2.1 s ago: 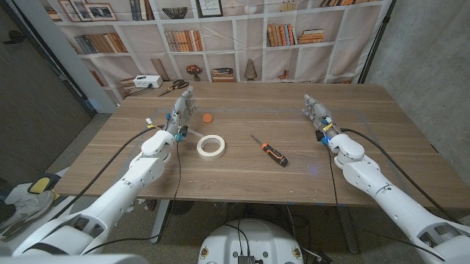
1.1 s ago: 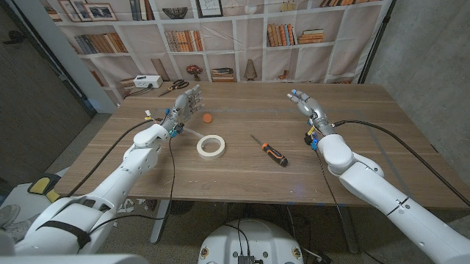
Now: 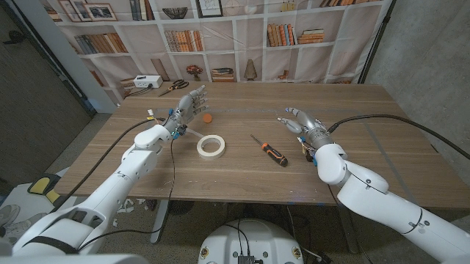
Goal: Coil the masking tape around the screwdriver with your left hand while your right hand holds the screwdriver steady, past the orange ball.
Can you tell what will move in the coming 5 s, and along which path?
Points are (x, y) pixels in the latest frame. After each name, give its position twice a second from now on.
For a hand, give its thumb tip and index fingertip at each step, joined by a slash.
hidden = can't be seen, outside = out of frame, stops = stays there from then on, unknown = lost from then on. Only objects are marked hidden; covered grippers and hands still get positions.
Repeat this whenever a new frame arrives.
orange and black screwdriver: (271, 152) (271, 152) (271, 152) (271, 152) (271, 152) (271, 152) (271, 152) (271, 150) (271, 147) (272, 144) (275, 140)
right robot hand: (278, 119)/(285, 109) (275, 128)/(283, 118) (272, 134)/(280, 124) (270, 140)/(276, 129) (267, 145)/(272, 135) (268, 151)/(272, 140) (269, 157)/(272, 145) (270, 156)/(273, 145) (272, 153)/(273, 143) (275, 150)/(276, 142) (277, 147)/(278, 137)

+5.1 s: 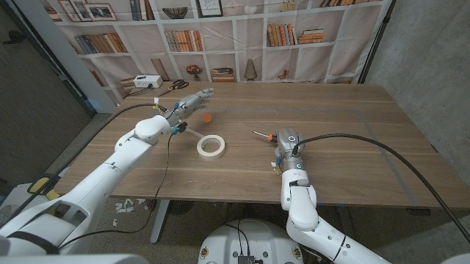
orange and black screwdriver: (275, 139) (278, 130) (280, 125) (282, 122) stops
left robot hand: (204, 95)/(213, 89) (208, 104)/(217, 95) (212, 115)/(219, 105) (216, 126)/(220, 115) (217, 135)/(217, 124) (217, 145)/(214, 133) (214, 153)/(213, 138) (215, 157)/(215, 141) (216, 161)/(216, 143) (217, 164)/(217, 145) (216, 156)/(215, 144)
right robot hand: (278, 146)/(278, 136) (280, 138)/(279, 128) (283, 133)/(282, 123) (285, 130)/(284, 119) (286, 129)/(284, 118) (287, 128)/(285, 117) (287, 129)/(286, 118) stops

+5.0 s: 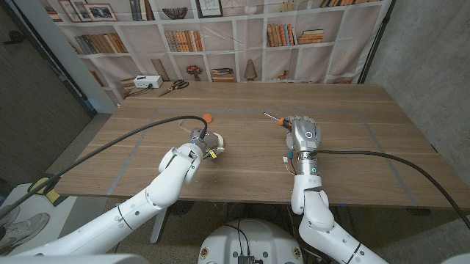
orange and black screwdriver: (285, 122) (284, 122) (283, 122) (281, 121) (278, 119) (271, 117) (264, 115) (258, 113) (254, 111) stops
white masking tape roll: (209, 144) (209, 142) (209, 136) (213, 114) (218, 96) (227, 89) (235, 82) (242, 78) (246, 81) (249, 84) (249, 85)
left robot hand: (216, 156)/(215, 144) (214, 153)/(214, 141) (213, 146)/(213, 134) (213, 127)/(213, 112) (216, 111)/(217, 97) (224, 104)/(224, 90) (232, 97)/(231, 84) (238, 92)/(238, 79) (241, 95)/(241, 82) (243, 97)/(245, 86) (243, 99)/(244, 87)
right robot hand: (289, 131)/(287, 120) (287, 131)/(286, 120) (286, 130)/(285, 119) (285, 129)/(283, 118) (282, 128)/(280, 116) (276, 126)/(273, 114) (269, 123)/(266, 112) (263, 121)/(259, 110) (260, 120)/(257, 108) stops

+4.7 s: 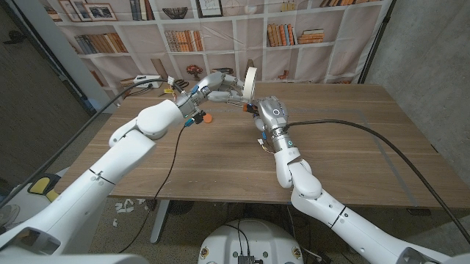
orange and black screwdriver: (250, 109) (256, 107) (262, 105) (266, 103) (269, 97) (274, 91) (280, 88) (287, 85) (292, 83) (288, 82) (272, 84)
white masking tape roll: (250, 84) (248, 85) (248, 84) (248, 90) (251, 102) (253, 108) (253, 109) (253, 110) (253, 111) (251, 106) (250, 99)
left robot hand: (244, 98)/(245, 87) (242, 99)/(244, 87) (241, 99)/(242, 87) (242, 104)/(244, 92) (245, 114)/(247, 103) (246, 120)/(248, 108) (245, 121)/(248, 110) (245, 123)/(248, 111) (244, 123)/(247, 112) (243, 119)/(246, 108) (243, 112)/(245, 100)
right robot hand: (256, 118)/(254, 106) (262, 116)/(259, 104) (268, 114)/(265, 102) (272, 111)/(268, 100) (273, 104)/(271, 94) (275, 98)/(277, 89) (280, 95)/(283, 86) (284, 93)/(290, 83) (287, 90)/(295, 80) (283, 90)/(291, 79) (271, 94)/(276, 81)

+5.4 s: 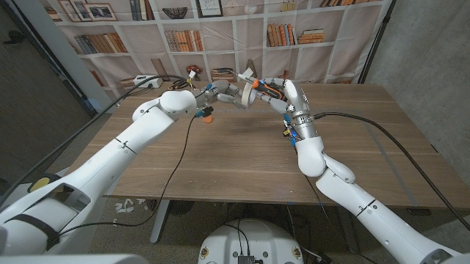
white masking tape roll: (249, 93) (249, 89) (249, 85) (245, 74) (249, 66) (251, 74) (249, 128) (237, 133) stops
left robot hand: (243, 106)/(244, 94) (243, 101)/(244, 89) (242, 96)/(243, 84) (239, 88)/(239, 76) (240, 79)/(240, 69) (240, 71)/(240, 63) (240, 70)/(241, 63) (244, 75)/(240, 68) (241, 89)/(233, 84) (234, 111)/(229, 104) (232, 128)/(227, 117)

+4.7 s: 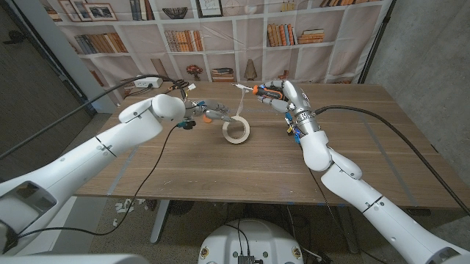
white masking tape roll: (236, 130) (241, 132) (238, 131) (235, 124) (232, 112) (229, 100) (222, 90) (221, 76) (223, 65) (227, 57) (230, 55)
left robot hand: (232, 120)/(228, 111) (232, 132)/(227, 120) (233, 128)/(233, 118) (231, 120)/(233, 112) (227, 111)/(231, 102) (223, 102)/(228, 93) (217, 90)/(221, 78) (217, 74)/(222, 61) (220, 61)/(221, 46) (226, 51)/(223, 37) (230, 48)/(226, 34)
right robot hand: (258, 98)/(262, 85) (259, 97)/(263, 84) (260, 97)/(263, 83) (260, 96)/(264, 83) (261, 96)/(264, 82) (261, 95)/(265, 81) (261, 96)/(264, 82) (260, 98)/(263, 85) (258, 102)/(262, 88) (259, 106)/(263, 93) (261, 107)/(265, 95)

